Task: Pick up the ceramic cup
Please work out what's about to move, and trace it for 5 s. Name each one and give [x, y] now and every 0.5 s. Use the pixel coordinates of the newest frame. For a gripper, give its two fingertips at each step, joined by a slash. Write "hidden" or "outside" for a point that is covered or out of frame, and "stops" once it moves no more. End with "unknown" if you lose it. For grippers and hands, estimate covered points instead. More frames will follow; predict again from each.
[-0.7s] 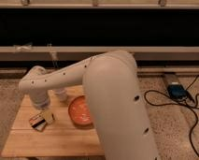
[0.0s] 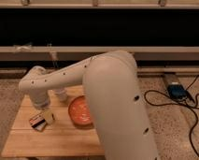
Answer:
robot's right gripper: [48, 123]/[36, 107] [48, 123]/[36, 107] [48, 123]/[36, 107] [48, 122]/[36, 105] [52, 109]/[40, 94] [64, 105]/[54, 88] [66, 103]/[56, 87] [68, 103]/[58, 87] [67, 104]/[59, 91] [64, 100]/[61, 95] [61, 96]/[61, 95]

